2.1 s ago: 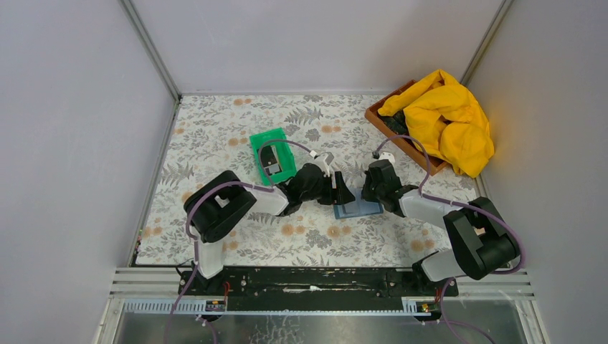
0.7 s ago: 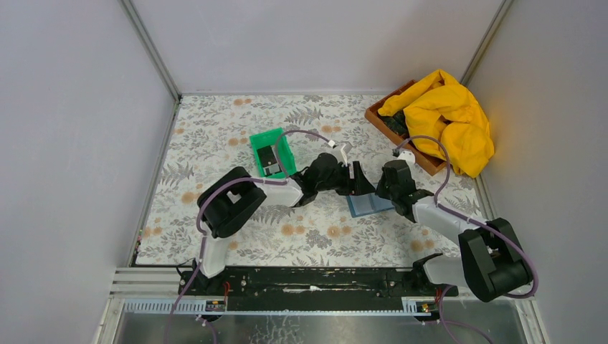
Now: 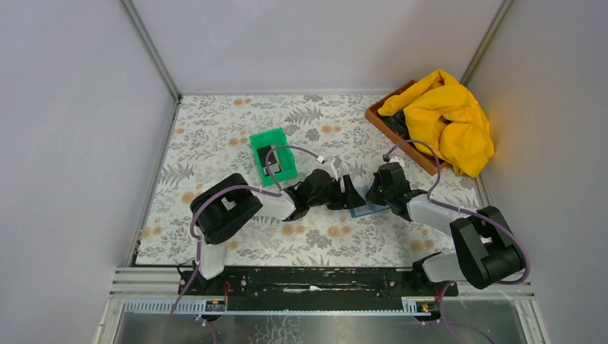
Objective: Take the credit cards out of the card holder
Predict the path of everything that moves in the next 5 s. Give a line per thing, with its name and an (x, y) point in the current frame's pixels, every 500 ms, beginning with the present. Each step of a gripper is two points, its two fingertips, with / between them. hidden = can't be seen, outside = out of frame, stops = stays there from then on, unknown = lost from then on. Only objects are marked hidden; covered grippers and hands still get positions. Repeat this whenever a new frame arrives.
robot's left gripper: (350, 201)/(364, 200) (346, 201)/(360, 200) (332, 194)/(347, 192) (330, 189)/(346, 190) (330, 192)/(345, 192) (335, 192)/(348, 193) (343, 184)/(356, 186) (340, 190)/(353, 192) (339, 196)/(351, 197) (340, 198)/(353, 200) (336, 193)/(349, 195)
robot's right gripper: (367, 193)/(367, 193) (360, 194)/(360, 194) (371, 182)/(375, 183) (376, 183)/(386, 185) (374, 193)/(382, 194) (373, 190)/(374, 190) (364, 196)/(364, 196) stops

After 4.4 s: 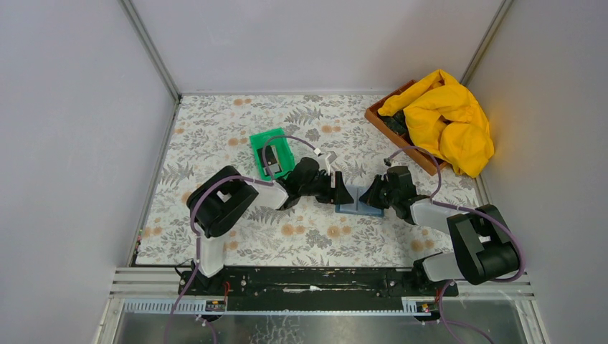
robot's left gripper: (340, 198)/(353, 199) (336, 194)/(350, 196) (339, 197)/(353, 199) (342, 198)/(356, 201) (341, 196)/(354, 198) (341, 197)/(354, 198) (341, 197)/(354, 198) (340, 196)/(353, 197) (341, 197)/(354, 197) (343, 196)/(356, 196) (352, 200)/(365, 200)

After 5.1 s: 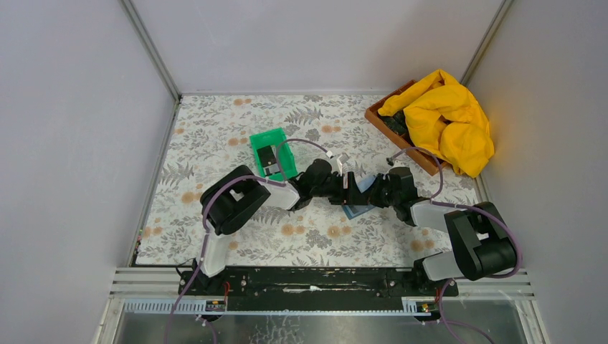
blue card holder: (362, 198) (362, 200) (361, 202) (362, 204) (363, 205) (364, 205) (364, 205) (359, 206) (353, 206) stops
robot's left gripper: (355, 201)/(367, 201) (357, 198)/(370, 198) (359, 192)/(371, 192) (339, 204)/(352, 204) (341, 205)/(353, 204) (341, 203)/(354, 201) (340, 204)/(353, 202) (339, 205)/(351, 203) (339, 202)/(351, 200) (333, 203)/(346, 200) (331, 204)/(344, 201)
robot's right gripper: (360, 195)/(360, 195) (362, 199)/(362, 199) (364, 205)/(364, 205) (366, 205)/(366, 205) (366, 203)/(366, 203) (369, 192)/(381, 194) (377, 192)/(386, 193) (373, 199)/(377, 200) (372, 200)/(372, 200) stops

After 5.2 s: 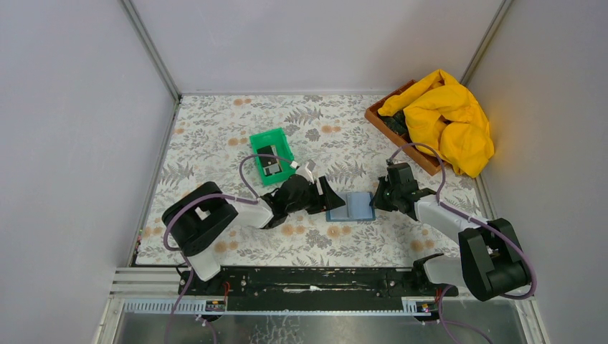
blue card holder: (351, 206) (351, 206) (351, 206) (351, 206) (350, 206) (350, 206) (357, 206) (363, 207) stops
robot's left gripper: (330, 205)/(344, 201) (329, 206)/(343, 202) (331, 204)/(346, 201) (335, 202)/(349, 199) (342, 198)/(357, 196) (344, 200)/(358, 197) (345, 200)/(359, 197) (345, 201)/(359, 199) (345, 201)/(359, 199) (341, 199)/(355, 197) (344, 208)/(354, 206)
robot's right gripper: (370, 202)/(370, 202) (370, 202)/(370, 202) (371, 204)/(371, 204) (371, 204)/(371, 204) (370, 203)/(370, 203) (370, 204)/(370, 204) (373, 199)/(374, 199) (378, 199)/(380, 199) (367, 201)/(368, 202) (362, 205)/(364, 206) (357, 202)/(363, 204)

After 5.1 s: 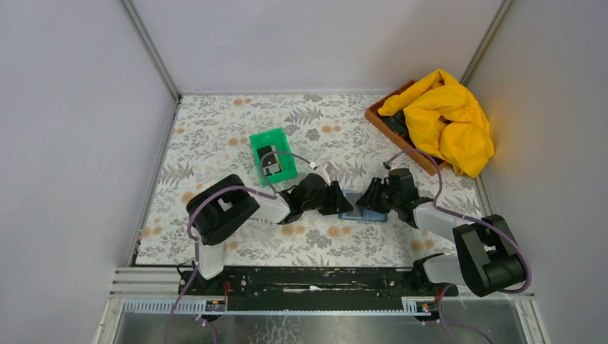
robot's left gripper: (345, 209)/(353, 208) (347, 209)/(352, 208) (347, 208)/(352, 208) (348, 208)/(357, 206) (350, 209)/(359, 207) (359, 210)/(367, 208) (361, 208)/(368, 207) (346, 211)/(355, 211) (341, 209)/(349, 209) (335, 206)/(344, 206) (329, 207)/(344, 207)
robot's right gripper: (356, 202)/(362, 203) (359, 201)/(362, 202) (360, 201)/(362, 202) (356, 202)/(363, 204) (355, 201)/(363, 203) (355, 200)/(363, 202) (355, 204)/(361, 205) (364, 210)/(371, 211) (367, 222)/(367, 222) (359, 226)/(359, 226) (352, 207)/(352, 207)

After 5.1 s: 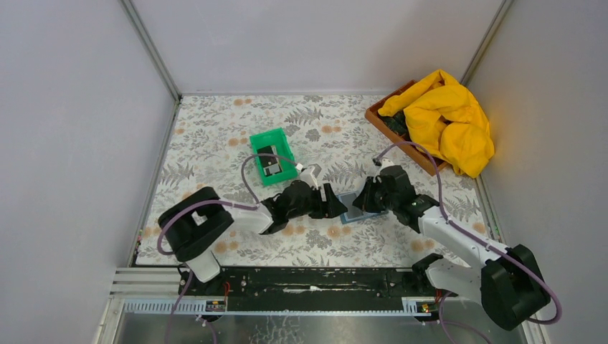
robot's left gripper: (331, 207)/(346, 207) (344, 190)/(356, 189) (340, 196)/(352, 194) (338, 193)/(349, 190) (336, 198)/(346, 194) (337, 199)/(348, 196) (338, 200)/(349, 197) (339, 201)/(350, 198) (342, 201)/(352, 198) (356, 199)/(364, 196) (348, 199)/(358, 197)

